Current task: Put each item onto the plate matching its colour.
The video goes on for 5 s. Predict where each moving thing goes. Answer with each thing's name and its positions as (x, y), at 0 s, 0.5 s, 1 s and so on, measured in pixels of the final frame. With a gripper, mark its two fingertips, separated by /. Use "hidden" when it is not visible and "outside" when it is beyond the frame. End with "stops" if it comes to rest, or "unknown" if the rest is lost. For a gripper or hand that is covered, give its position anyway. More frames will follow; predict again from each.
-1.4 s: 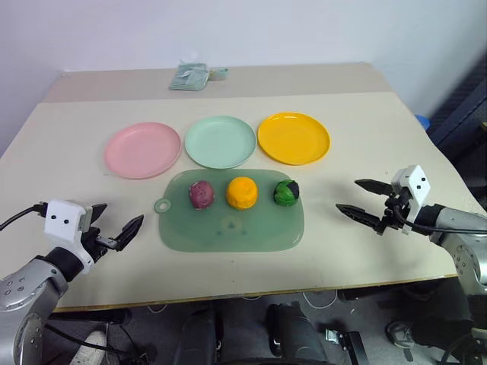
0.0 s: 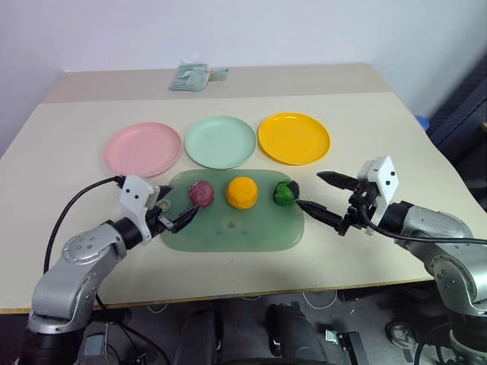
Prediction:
purple onion: (202, 194) (201, 193) (201, 192) (178, 172) (151, 163) (141, 162) (137, 163) stops
yellow-orange fruit: (242, 192) (242, 192) (242, 192) (244, 192) (244, 192) (242, 192) (241, 192) (242, 183) (288, 136) (296, 144) (300, 143)
left gripper: (173, 187)/(199, 205) (184, 181)/(208, 198) (191, 179)/(213, 192) (170, 159)/(192, 166) (135, 147)/(165, 146) (143, 166)/(172, 181) (176, 200)/(199, 228) (186, 206)/(209, 236) (195, 203)/(219, 232) (198, 207)/(223, 235) (210, 209)/(232, 241)
right gripper: (317, 173)/(294, 200) (307, 184)/(288, 214) (301, 193)/(283, 225) (297, 195)/(279, 228) (296, 195)/(278, 226) (277, 170)/(256, 198) (255, 175)/(235, 199) (251, 171)/(233, 191) (294, 126)/(275, 141) (303, 118)/(277, 133) (292, 165)/(274, 190)

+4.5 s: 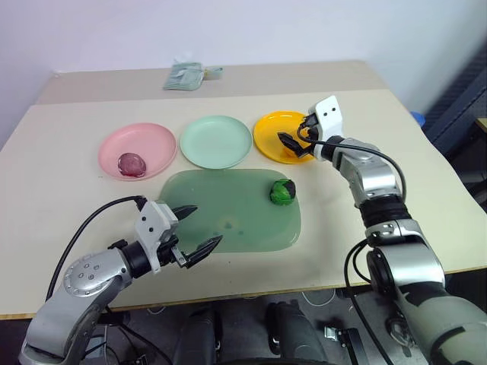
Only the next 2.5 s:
green cabbage: (283, 192) (285, 192) (279, 178) (240, 149) (230, 149) (229, 153)
left gripper: (198, 207)/(223, 235) (210, 209)/(232, 241) (204, 206)/(229, 237) (176, 200)/(205, 223) (150, 201)/(183, 222) (125, 208)/(160, 225)
right gripper: (303, 118)/(277, 133) (292, 165)/(274, 190) (281, 167)/(269, 183) (240, 137)/(233, 153) (251, 131)/(237, 154) (291, 154)/(276, 181)

